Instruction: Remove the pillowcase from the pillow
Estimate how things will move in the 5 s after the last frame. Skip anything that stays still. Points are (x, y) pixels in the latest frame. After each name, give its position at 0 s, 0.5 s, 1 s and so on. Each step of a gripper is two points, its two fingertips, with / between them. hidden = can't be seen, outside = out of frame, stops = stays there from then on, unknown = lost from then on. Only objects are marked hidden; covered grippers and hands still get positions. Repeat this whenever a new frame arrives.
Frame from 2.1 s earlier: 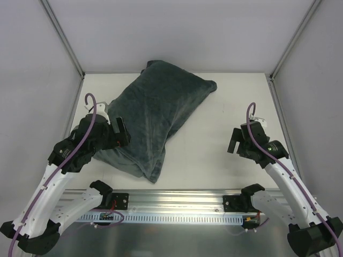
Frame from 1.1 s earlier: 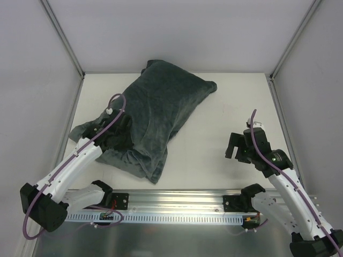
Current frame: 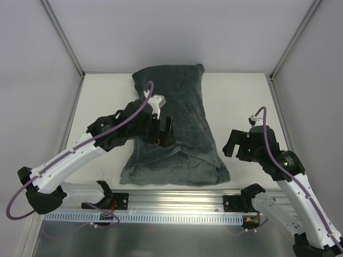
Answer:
grey and zebra-print pillowcase: (174, 130) (174, 130) (162, 135) (147, 141) (150, 142) (149, 142) (146, 141) (144, 140) (150, 140) stops
robot's left gripper: (156, 134)/(175, 140) (163, 131)/(164, 131) (159, 149)/(160, 149) (154, 154)/(155, 154) (165, 127)/(184, 133) (183, 151)/(190, 156) (169, 141)/(169, 141) (160, 136)/(160, 136) (160, 136)/(160, 136) (164, 139)/(165, 139) (154, 133)/(155, 132)
robot's right gripper: (224, 149)/(243, 152) (195, 165)/(210, 163) (216, 149)/(216, 149) (215, 144)/(215, 144) (210, 127)/(229, 130) (220, 151)/(237, 156) (190, 158)/(206, 159) (202, 148)/(202, 148) (210, 143)/(222, 146) (194, 132)/(213, 134) (218, 145)/(218, 145)

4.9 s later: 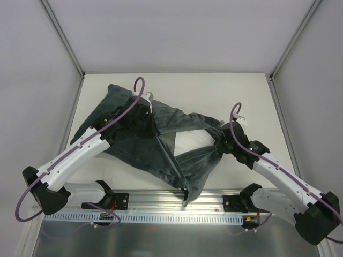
grey and zebra-print pillowcase: (148, 140) (149, 140) (149, 141) (148, 140) (150, 141) (151, 141) (149, 141) (149, 141) (148, 141) (142, 140) (142, 138)
white pillow: (154, 140) (154, 140) (154, 140) (154, 140) (154, 140) (154, 140) (153, 140) (152, 141) (152, 140) (147, 139) (146, 136)
robot's left gripper: (158, 133)/(159, 133) (148, 131)/(148, 131) (169, 122)/(183, 127) (200, 141)/(212, 147) (191, 140)/(210, 147) (196, 145)/(197, 145) (192, 145)/(193, 145) (192, 147)/(193, 147) (184, 146)/(185, 147) (181, 135)/(182, 135) (186, 119)/(187, 119)
robot's right gripper: (216, 143)/(216, 143) (213, 151)/(213, 151) (213, 150)/(213, 150) (216, 149)/(216, 149) (218, 151)/(218, 151) (219, 154)/(219, 154) (211, 143)/(227, 147) (215, 135)/(217, 136) (218, 129)/(218, 129) (206, 142)/(206, 142) (209, 135)/(222, 138)

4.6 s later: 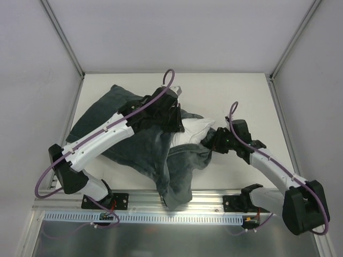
grey and zebra-print pillowcase: (141, 140) (142, 137) (142, 134) (139, 133) (138, 131) (138, 127) (133, 126) (132, 127) (132, 127) (136, 128) (146, 133)
white pillow: (146, 139) (146, 136) (146, 133) (144, 132) (143, 128) (143, 125) (140, 125) (141, 127) (142, 127) (153, 125) (177, 123)
robot's left gripper: (183, 130)/(184, 130) (187, 120)/(188, 120) (188, 120)/(188, 120) (188, 119)/(189, 119) (182, 103)/(183, 103) (178, 101)/(179, 100) (179, 109)/(182, 108) (179, 112)/(195, 111) (173, 126)/(177, 126) (155, 118)/(156, 118) (148, 108)/(151, 107)
robot's right gripper: (205, 146)/(207, 147) (207, 135)/(220, 138) (191, 133)/(203, 139) (194, 156)/(195, 156) (189, 180)/(189, 180) (200, 163)/(201, 163) (201, 146)/(218, 146) (195, 141)/(211, 141) (187, 132)/(202, 136) (195, 124)/(195, 124) (225, 118)/(225, 118)

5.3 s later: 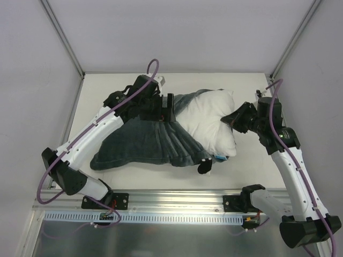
grey and zebra-print pillowcase: (150, 136) (147, 128) (147, 125) (150, 121) (154, 123) (156, 125) (153, 127) (133, 143) (129, 150) (128, 152) (133, 153)
white pillow: (178, 127) (172, 124) (171, 122) (183, 122) (186, 132) (186, 141) (184, 141) (166, 143) (162, 148) (160, 151) (168, 154)
robot's left gripper: (157, 118)/(175, 120) (181, 148)/(201, 157) (193, 153)/(194, 153) (159, 153)/(160, 153) (152, 146)/(168, 146) (183, 108)/(203, 114) (200, 116)/(201, 116) (172, 128)/(181, 129) (179, 101)/(198, 102) (188, 118)/(192, 118) (173, 118)/(174, 118)
robot's right gripper: (222, 119)/(222, 119) (216, 115)/(216, 115) (219, 116)/(219, 116) (232, 115)/(232, 115) (224, 150)/(226, 152) (231, 137)/(244, 148) (231, 125)/(244, 138) (211, 122)/(211, 122) (203, 130)/(203, 130) (205, 131)/(205, 131) (221, 138)/(221, 138)

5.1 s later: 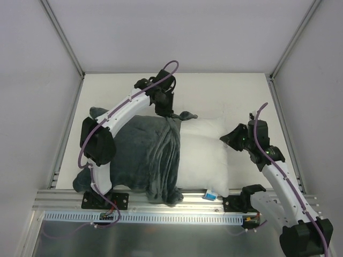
grey and zebra-print pillowcase: (134, 153) (139, 148) (148, 146) (149, 146) (159, 141) (178, 136) (172, 136) (181, 135) (182, 137) (182, 137) (181, 134)
white pillow: (169, 154) (179, 148) (187, 145) (188, 144) (195, 138) (218, 139) (214, 135) (219, 133) (219, 136) (219, 136) (217, 135)
robot's left gripper: (169, 117)/(170, 117) (146, 106)/(146, 106) (131, 108)/(150, 106) (125, 154)/(141, 151) (134, 135)/(135, 135) (120, 129)/(120, 129) (115, 126)/(115, 126) (125, 125)/(141, 119) (127, 156)/(145, 155) (132, 169)/(149, 169) (141, 154)/(141, 154)
robot's right gripper: (223, 138)/(223, 138) (235, 134)/(235, 134) (237, 122)/(253, 132) (207, 158)/(224, 157) (228, 135)/(228, 135) (253, 142)/(253, 142) (252, 133)/(252, 133) (255, 117)/(267, 132) (249, 131)/(261, 145) (248, 132)/(259, 146) (243, 140)/(257, 153)

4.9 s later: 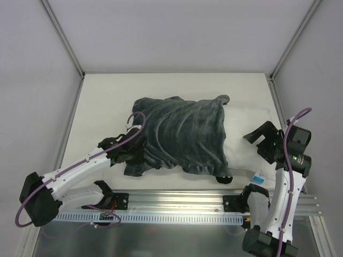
grey and zebra-print pillowcase: (182, 136) (180, 128) (174, 124) (171, 121) (176, 126) (170, 132) (165, 136) (169, 130) (176, 98) (178, 115) (177, 117)
white pillow: (218, 137) (214, 129) (208, 127) (203, 122) (218, 125) (225, 133) (229, 134) (220, 128) (213, 93) (215, 108) (215, 109)
robot's left gripper: (142, 161)/(142, 161) (137, 137)/(137, 137) (131, 127)/(131, 127) (129, 128)/(129, 128) (122, 118)/(123, 118) (96, 118)/(96, 118) (79, 114)/(80, 113) (95, 94)/(103, 88) (99, 98)/(115, 88) (130, 116)/(148, 111) (150, 125)/(157, 124)
robot's right gripper: (245, 137)/(258, 150) (239, 148)/(256, 155) (241, 143)/(253, 158) (236, 137)/(240, 154) (253, 118)/(253, 118) (271, 123)/(271, 123) (284, 112)/(284, 112) (262, 92)/(267, 103) (253, 98)/(266, 112) (251, 103)/(263, 117) (242, 107)/(243, 108)

